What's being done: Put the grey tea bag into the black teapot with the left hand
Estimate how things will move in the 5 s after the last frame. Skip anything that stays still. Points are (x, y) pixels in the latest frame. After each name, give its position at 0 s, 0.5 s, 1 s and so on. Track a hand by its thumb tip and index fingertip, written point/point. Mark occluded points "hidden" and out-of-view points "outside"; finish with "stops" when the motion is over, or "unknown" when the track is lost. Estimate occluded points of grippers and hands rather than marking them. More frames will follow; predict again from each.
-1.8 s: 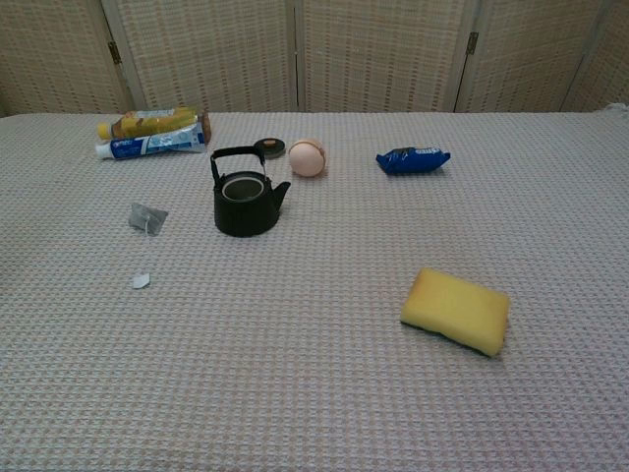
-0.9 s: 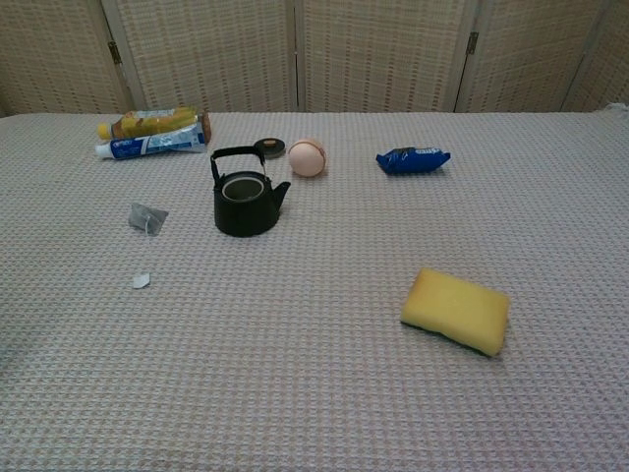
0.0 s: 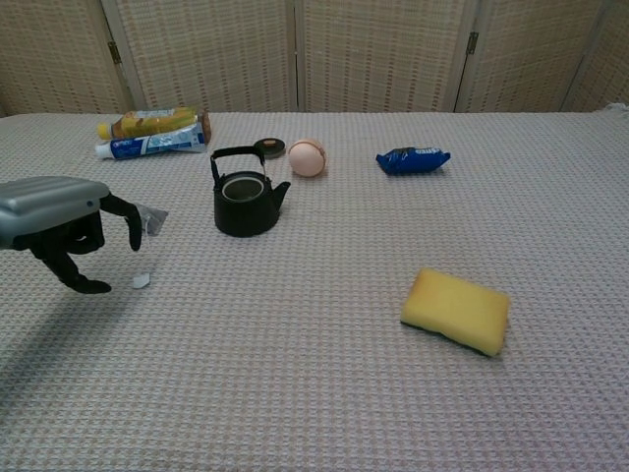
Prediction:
grey tea bag: (146, 219) (146, 219) (146, 219) (146, 219) (146, 219) (146, 219) (146, 219) (147, 220) (147, 225) (156, 229) (190, 200)
left robot hand: (109, 288)/(136, 249) (129, 284)/(146, 261) (133, 289)/(148, 268) (136, 290)/(145, 273) (137, 287)/(139, 274) (133, 280)/(131, 268) (124, 265)/(119, 256) (117, 242)/(111, 236) (126, 208)/(119, 201) (143, 164)/(138, 156) (169, 107)/(165, 99)

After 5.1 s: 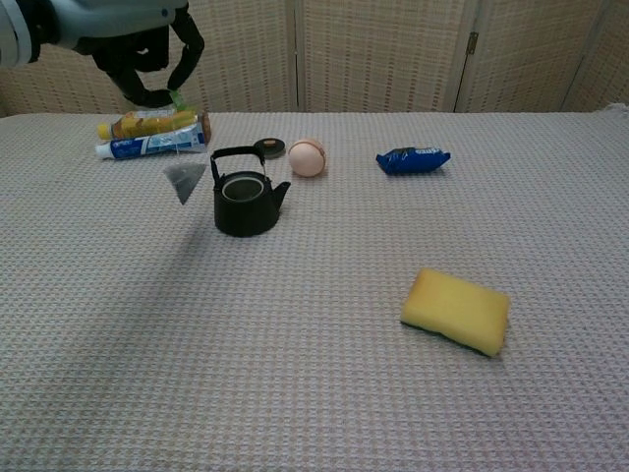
grey tea bag: (184, 179) (235, 179) (231, 171) (248, 165) (259, 182) (249, 185) (243, 189) stops
left robot hand: (176, 96)/(172, 88) (209, 55)/(204, 46) (225, 54)/(221, 46) (231, 61)/(227, 54) (237, 78)/(234, 71) (230, 97)/(227, 91) (227, 135)/(223, 128) (214, 214)/(211, 207) (188, 290)/(243, 219) (179, 281)/(245, 193) (194, 232)/(245, 177)

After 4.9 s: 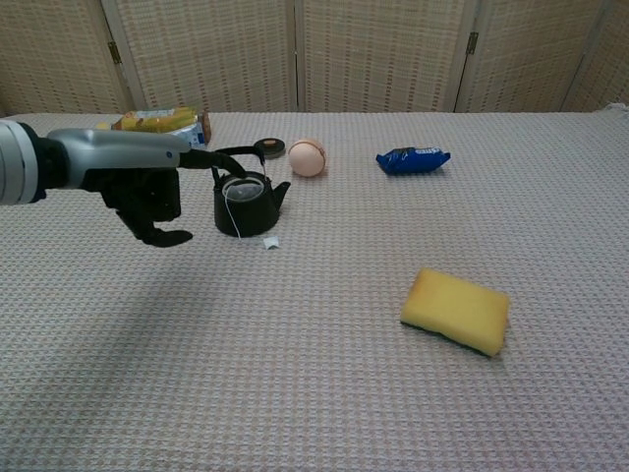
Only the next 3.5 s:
left robot hand: (192, 236)/(245, 177) (201, 218)/(248, 179) (207, 209)/(248, 184) (207, 218)/(244, 192) (212, 219)/(254, 194) (180, 193)/(233, 147) outside outside

